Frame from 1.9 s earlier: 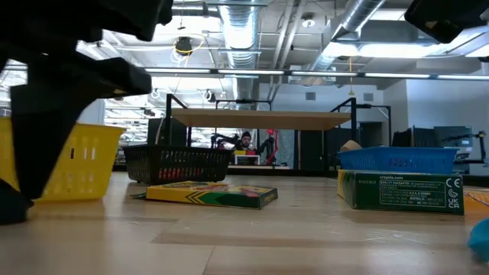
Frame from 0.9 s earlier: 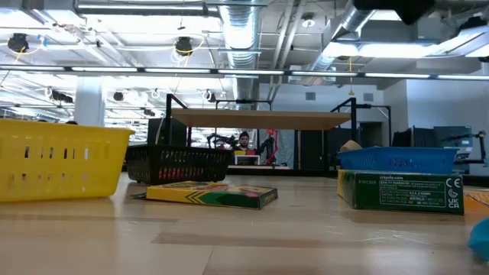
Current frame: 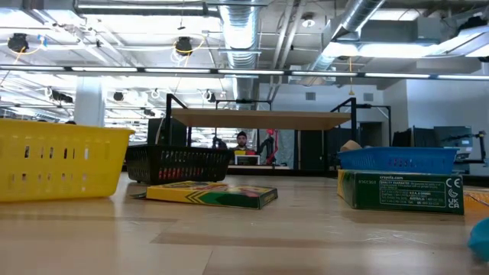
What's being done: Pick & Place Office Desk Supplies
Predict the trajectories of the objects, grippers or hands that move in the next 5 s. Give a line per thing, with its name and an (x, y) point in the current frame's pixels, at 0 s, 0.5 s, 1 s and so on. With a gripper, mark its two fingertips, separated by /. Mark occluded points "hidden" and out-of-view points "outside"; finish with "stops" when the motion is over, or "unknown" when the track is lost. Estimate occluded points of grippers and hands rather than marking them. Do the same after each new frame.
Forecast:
small black rounded item: hidden hidden hidden (362, 6) (363, 102) (385, 145) hidden hidden hidden hidden hidden
robot's left gripper: outside outside outside outside outside outside (324, 36)/outside (423, 75)/(476, 24) (417, 218)/(474, 195) outside (484, 197)/outside
robot's right gripper: outside outside outside outside (368, 107)/(368, 107) (400, 153)/(399, 152) (397, 122)/(396, 121) (449, 69)/(442, 78) outside/(474, 65) (456, 55)/(449, 66) (487, 48)/(457, 71)

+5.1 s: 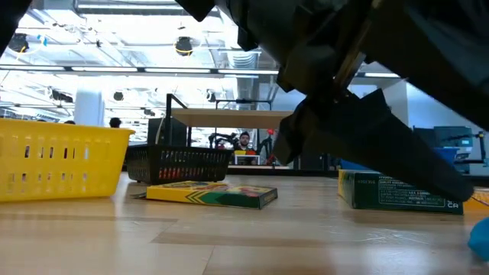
small teal rounded item: (486, 240) (487, 241) hidden hidden hidden hidden hidden (395, 26) (388, 82) (382, 128) (366, 149)
robot's left gripper: (477, 197)/outside outside outside (412, 66)/(412, 66) outside outside outside outside outside outside (345, 82)/(359, 71)
robot's right gripper: outside/(460, 75) (454, 69)/(440, 81) (436, 73)/(427, 82) (415, 34)/(411, 48) outside/(386, 13) outside outside (375, 21)/(375, 21) (385, 111)/(385, 111) (381, 126)/(382, 119) (399, 99)/(400, 100)

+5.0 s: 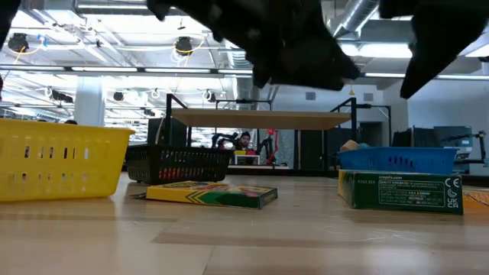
small yellow item: hidden hidden hidden hidden (352, 174) (279, 151) (195, 124) hidden hidden hidden hidden
small yellow item with chain: (478, 201) (478, 201) (478, 201) (478, 201) (478, 201) (478, 201) (478, 201) (478, 201) (478, 201) (478, 201) (471, 192)
robot's left gripper: (342, 87)/(356, 76) (332, 131)/(345, 125) (361, 161)/(376, 158) (347, 187)/(362, 188) (353, 184)/(355, 184) (310, 108)/(311, 108) (204, 100)/(204, 100) (168, 132)/(172, 134) (222, 17)/(226, 2) outside outside
robot's right gripper: (402, 96)/(402, 98) (452, 82)/(445, 97) (441, 87)/(437, 103) (444, 83)/(438, 101) (435, 77)/(430, 95) (416, 67)/(415, 83) (427, 64)/(422, 81) (431, 69)/(425, 85) outside outside/(474, 208) outside

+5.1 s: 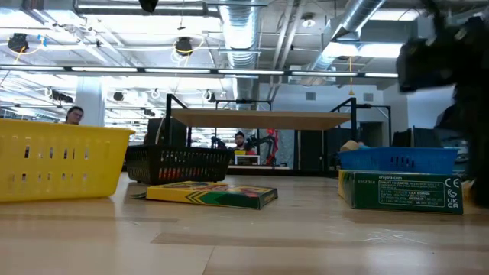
small yellow item with chain: (470, 190) hidden hidden hidden hidden hidden hidden hidden hidden (303, 38) (260, 83)
robot's left gripper: outside outside outside outside (302, 1)/outside (302, 4)/outside outside outside outside (298, 16)/(298, 14) (292, 62)/(293, 61)
robot's right gripper: outside outside outside outside outside outside outside outside outside (320, 7)/(319, 23) (318, 24)/(321, 33)

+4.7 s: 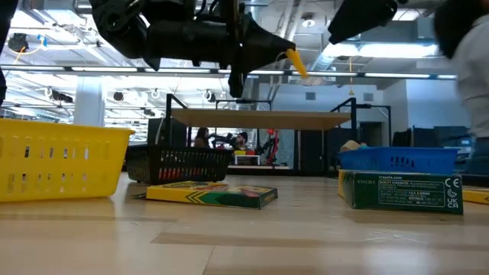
yellow plastic basket: (53, 160) (53, 160) (53, 160) (53, 160) (53, 160) (60, 160) (70, 160) stops
small yellow item with chain: (296, 63) (236, 96) hidden hidden hidden hidden hidden hidden hidden hidden hidden
robot's left gripper: (295, 49)/(295, 47) (253, 110)/(254, 110) (195, 104)/(197, 104) (195, 109)/(204, 106) (229, 94)/(233, 84) (206, 169)/(208, 168) (188, 150)/(192, 148) (197, 113)/(200, 114) (144, 133)/(146, 134) (146, 142)/(153, 146) (155, 145)/(164, 148)
robot's right gripper: (331, 33)/(332, 43) (334, 25)/(335, 35) (359, 28)/(358, 38) (383, 42)/(381, 55) (464, 120)/(464, 134) (428, 99)/(426, 119) (402, 104)/(401, 119) (345, 90)/(347, 105) (355, 90)/(353, 104) (376, 83)/(368, 99) (377, 86)/(369, 101)

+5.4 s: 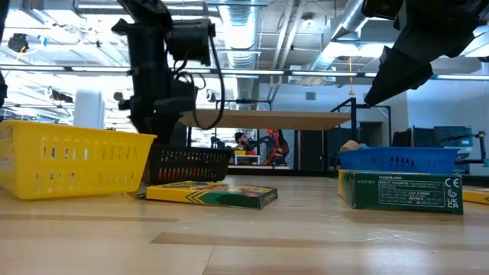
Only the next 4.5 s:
black plastic basket: (178, 164) (178, 164) (196, 111) (215, 57) (220, 60) (220, 80) (217, 93) (215, 100) stops
robot's left gripper: (156, 151)/(164, 154) (149, 169)/(152, 170) (188, 138)/(188, 138) (198, 73)/(198, 73) (209, 61)/(209, 61) (203, 91)/(203, 91) (196, 99)/(196, 99) (195, 102)/(197, 102) (195, 99)/(202, 97) (201, 53)/(206, 50)
robot's right gripper: (377, 86)/(369, 101) (377, 86)/(369, 101) (379, 89)/(371, 104) (379, 92)/(371, 106) (377, 94)/(369, 107) (387, 94)/(376, 107) (399, 90)/(385, 105) (398, 89)/(384, 104) (388, 90)/(377, 103) (351, 103)/(350, 107)

